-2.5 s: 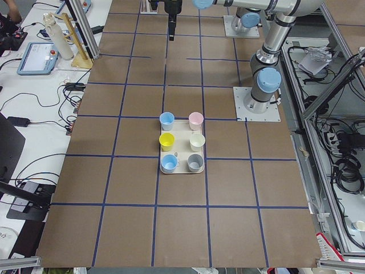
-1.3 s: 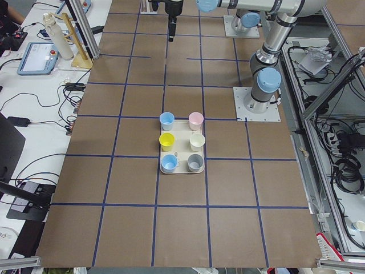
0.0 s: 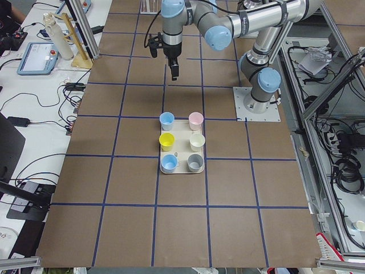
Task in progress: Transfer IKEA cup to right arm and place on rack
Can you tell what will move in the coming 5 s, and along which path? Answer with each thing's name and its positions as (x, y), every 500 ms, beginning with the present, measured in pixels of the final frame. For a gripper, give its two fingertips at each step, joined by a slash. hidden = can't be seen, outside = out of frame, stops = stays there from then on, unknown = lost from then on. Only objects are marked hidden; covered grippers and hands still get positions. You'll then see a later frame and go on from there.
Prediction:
light blue cup: (169, 163) (169, 163) (169, 163) (169, 163) (169, 163) (168, 163) (168, 163) (168, 154) (167, 122) (169, 86) (172, 47)
robot's left gripper: (174, 80)/(171, 67) (173, 115)/(169, 100) (171, 154)/(169, 138) (174, 174)/(172, 157) (173, 178)/(171, 161) (172, 177)/(171, 165) (172, 170)/(172, 169) (166, 168)/(166, 167) (163, 141)/(163, 140) (167, 79)/(167, 78) (165, 28)/(165, 27)

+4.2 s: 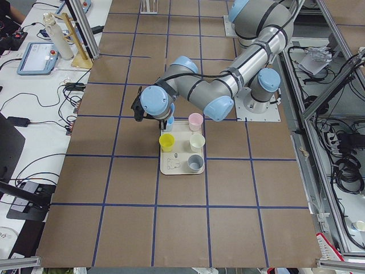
light blue cup: (167, 109) (170, 70) (173, 32) (176, 1) hidden hidden hidden hidden hidden hidden hidden
robot's left gripper: (166, 117)/(166, 117) (165, 55)/(165, 54) (168, 18)/(168, 17) outside outside outside outside outside outside outside outside

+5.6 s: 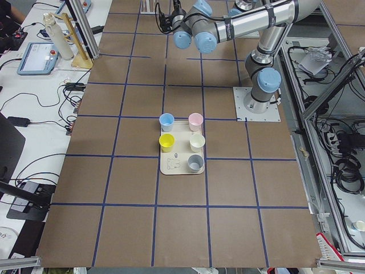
robot's left gripper: (179, 12)/outside (179, 37)/(173, 20) (171, 58)/(165, 45) (168, 45)/(164, 34) (170, 42)/(169, 30) stops

